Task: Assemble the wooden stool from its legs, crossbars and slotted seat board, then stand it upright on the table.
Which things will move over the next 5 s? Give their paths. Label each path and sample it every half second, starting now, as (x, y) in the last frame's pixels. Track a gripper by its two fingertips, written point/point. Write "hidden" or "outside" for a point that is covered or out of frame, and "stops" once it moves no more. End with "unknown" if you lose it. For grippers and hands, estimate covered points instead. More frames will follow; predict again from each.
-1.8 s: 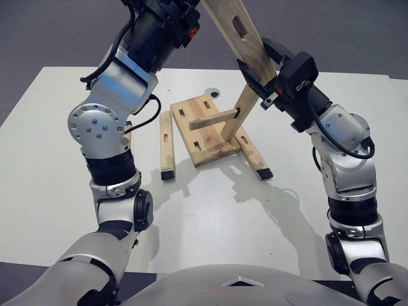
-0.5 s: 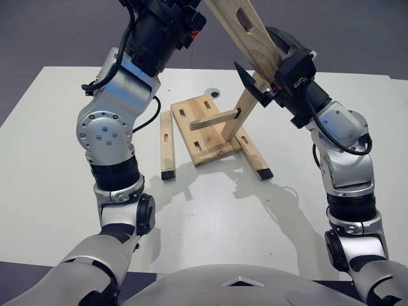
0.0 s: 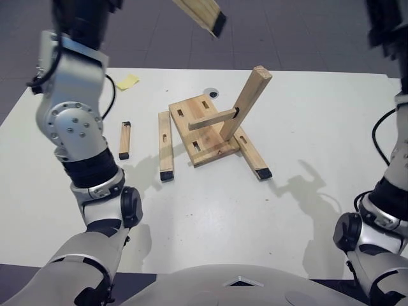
slotted wooden seat board: (204, 130) (207, 130) (206, 130) (206, 130) (205, 130) (204, 130) (199, 129) (197, 130) stops
wooden leg with slot: (245, 104) (249, 104) (248, 104) (248, 104) (247, 104) (246, 104) (237, 107) (232, 110) stops
short wooden crossbar: (214, 119) (216, 119) (216, 119) (215, 119) (215, 119) (213, 119) (203, 120) (197, 121) stops
wooden leg with black tip: (180, 1) (113, 55) (130, 68) (145, 78) (148, 80) (144, 82) (137, 90) (142, 106) (145, 117) stops
wooden leg with black tip: (249, 147) (249, 147) (249, 147) (250, 147) (256, 143) stops
left gripper: outside (78, 27)/(97, 15) (99, 41)/(118, 30) (118, 53)/(136, 42) (122, 54)/(139, 44) (117, 57)/(134, 47) (109, 67)/(126, 56) (113, 85)/(129, 75) (112, 98)/(128, 87) (109, 98)/(125, 88) (111, 100)/(126, 90)
right gripper: outside (264, 116)/(301, 99) (253, 131)/(285, 113) (246, 142)/(274, 123) (250, 140)/(278, 117) (240, 142)/(266, 122) (231, 147)/(256, 124) (227, 151)/(253, 128) (226, 152)/(251, 131) (227, 151)/(254, 131) (231, 144)/(259, 124)

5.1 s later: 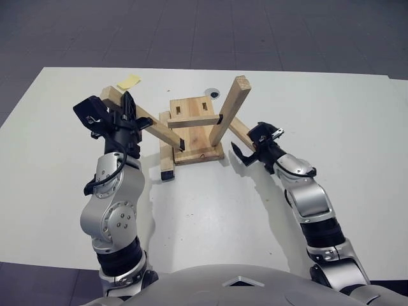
slotted wooden seat board: (195, 130) (196, 131) (198, 131) (199, 131) (199, 131) (200, 131) (205, 131) (210, 133) stops
wooden leg with slot: (229, 111) (228, 115) (228, 119) (229, 119) (229, 118) (231, 118) (238, 119) (244, 122) stops
short wooden crossbar: (194, 121) (192, 124) (192, 124) (193, 124) (193, 123) (195, 122) (202, 122) (207, 125) stops
wooden leg with black tip: (143, 119) (151, 117) (158, 118) (158, 118) (158, 117) (161, 117) (168, 116) (174, 117) stops
left gripper: (112, 101)/(127, 91) (127, 98)/(143, 89) (138, 99)/(156, 93) (139, 98)/(156, 92) (139, 98)/(157, 92) (142, 97)/(160, 91) (150, 97)/(167, 91) (157, 98)/(174, 92) stops
right gripper: (231, 142)/(260, 122) (266, 54)/(318, 32) (229, 34)/(281, 10) (192, 60)/(227, 37) (174, 89)/(189, 76) (179, 103)/(190, 97) (184, 98)/(195, 97) (194, 87)/(204, 88) (196, 84)/(206, 85) (199, 80)/(208, 83) (205, 68)/(214, 71)

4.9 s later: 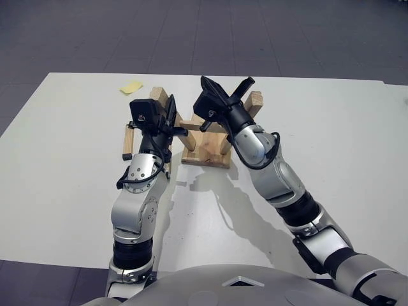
slotted wooden seat board: (209, 135) (209, 135) (209, 134) (210, 132) (213, 130) (217, 130) (218, 128) (222, 127) (220, 125) (224, 126) (226, 128)
wooden leg with slot: (242, 123) (241, 123) (241, 122) (242, 121) (245, 120) (256, 118) (255, 116) (260, 114) (259, 111) (266, 112) (270, 113)
short wooden crossbar: (206, 127) (206, 128) (206, 128) (206, 125) (209, 123) (219, 125) (218, 123) (224, 121) (223, 118) (230, 119) (233, 121)
wooden leg with black tip: (173, 119) (173, 120) (172, 119) (172, 115) (174, 113) (185, 116) (184, 113) (191, 113) (190, 112) (200, 113) (203, 115)
wooden leg with black tip: (253, 146) (253, 146) (253, 146) (254, 145) (254, 144) (254, 144) (254, 144) (256, 144) (254, 144) (265, 143) (265, 143)
left gripper: (155, 99)/(172, 94) (155, 101)/(173, 96) (157, 101)/(179, 98) (161, 102)/(195, 101) (167, 97)/(211, 100) (166, 61)/(214, 70) (125, 3)/(190, 6) (155, 28)/(202, 39) (101, 85)/(147, 80) (151, 94)/(193, 98) (145, 70)/(191, 81)
right gripper: (201, 77)/(210, 81) (218, 29)/(230, 30) (234, 0)/(256, 0) (248, 0)/(291, 0) (259, 1)/(319, 0) (261, 7)/(321, 0) (264, 12)/(322, 0) (279, 19)/(336, 10) (353, 54)/(407, 59) (281, 94)/(330, 83) (285, 95)/(333, 82)

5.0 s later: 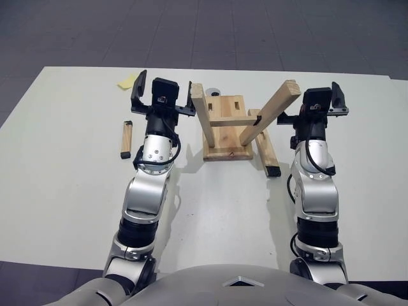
slotted wooden seat board: (226, 128) (225, 126) (225, 125) (227, 126) (225, 126) (225, 126) (224, 126) (206, 137) stops
wooden leg with slot: (270, 113) (267, 112) (266, 111) (269, 112) (266, 112) (266, 112) (264, 112) (262, 111) (261, 103) (259, 101) (257, 93)
short wooden crossbar: (233, 121) (231, 119) (230, 118) (233, 118) (230, 118) (230, 118) (229, 118) (237, 132) (239, 126) (238, 123) (238, 117)
wooden leg with black tip: (203, 115) (200, 112) (200, 110) (202, 111) (199, 110) (199, 110) (197, 110) (222, 143) (223, 138) (220, 135) (224, 131)
left gripper: (145, 70)/(191, 81) (112, 85)/(157, 83) (143, 93)/(183, 94) (140, 77)/(182, 84) (84, 99)/(126, 79) (57, 85)/(102, 61) (66, 88)/(109, 65) (79, 83)/(123, 64) (83, 83)/(126, 65) (82, 85)/(124, 68) (87, 87)/(128, 70)
right gripper: (285, 95)/(333, 82) (321, 94)/(370, 98) (279, 102)/(322, 94) (287, 91)/(334, 82) (301, 74)/(350, 75) (261, 72)/(299, 57) (266, 88)/(293, 83) (270, 94)/(291, 82) (253, 110)/(271, 80) (226, 127)/(242, 91) (224, 126)/(235, 109)

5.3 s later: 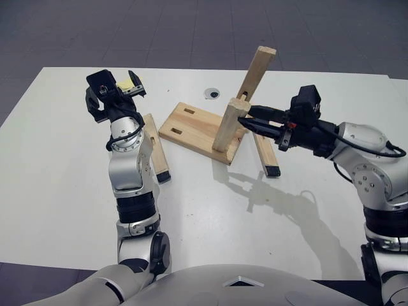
slotted wooden seat board: (203, 133) (203, 127) (204, 127) (205, 128) (237, 133) (237, 133) (236, 133) (235, 134) (227, 143) (220, 150) (222, 147)
wooden leg with slot: (253, 81) (249, 76) (250, 76) (251, 78) (266, 71) (268, 71) (267, 72) (265, 72) (252, 78) (241, 82) (237, 78)
short wooden crossbar: (238, 108) (240, 98) (241, 98) (243, 99) (277, 94) (279, 94) (277, 94) (276, 95) (266, 102) (257, 105) (255, 99)
wooden leg with black tip: (231, 125) (235, 115) (237, 115) (237, 116) (296, 105) (297, 105) (296, 105) (295, 106) (287, 112) (281, 114) (280, 106)
wooden leg with black tip: (265, 143) (265, 143) (265, 143) (265, 143) (289, 140) stops
left gripper: (89, 88)/(129, 70) (96, 80)/(139, 68) (131, 92)/(155, 119) (153, 92)/(165, 126) (200, 113)/(201, 147) (51, 22)/(116, 15) (62, 39)/(121, 28) (72, 55)/(125, 41) (74, 63)/(124, 51) (76, 67)/(124, 58) (82, 70)/(129, 62)
right gripper: (238, 119)/(247, 108) (251, 93)/(261, 70) (254, 77)/(280, 44) (252, 78)/(284, 45) (255, 82)/(284, 52) (201, 145)/(224, 129) (201, 156)/(219, 137) (200, 167)/(213, 145) (231, 181)/(226, 153) (262, 175)/(253, 147) (281, 139)/(296, 121)

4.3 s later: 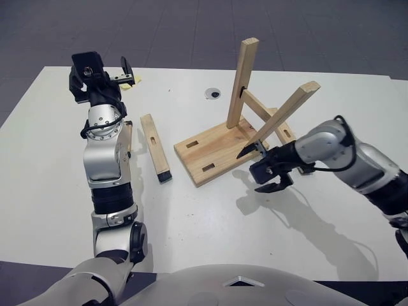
slotted wooden seat board: (220, 150) (221, 148) (222, 146) (224, 143) (222, 141) (220, 138) (217, 136) (215, 133) stops
wooden leg with slot: (242, 83) (238, 80) (234, 76) (230, 73) (222, 72) (215, 70) (207, 68) (200, 68) stops
short wooden crossbar: (258, 107) (256, 102) (254, 96) (251, 91) (245, 87) (239, 83) (233, 79) (226, 76) stops
wooden leg with black tip: (281, 117) (281, 109) (280, 102) (279, 94) (273, 88) (266, 82) (260, 76) (253, 73) stops
left gripper: (73, 66)/(122, 56) (79, 69)/(127, 60) (85, 72)/(132, 65) (91, 75)/(136, 69) (95, 78)/(138, 75) (98, 82)/(140, 80) (102, 86)/(142, 86) (94, 102)/(134, 105) (100, 133)/(135, 136) (122, 134)/(140, 138) (115, 137)/(126, 140)
right gripper: (254, 190)/(237, 158) (273, 153)/(279, 131) (293, 117)/(321, 105) (312, 80)/(363, 78) (301, 68)/(351, 65) (290, 57)/(339, 51) (279, 45)/(326, 38) (312, 66)/(363, 67) (311, 86)/(359, 88) (310, 80)/(360, 86) (315, 70)/(366, 79)

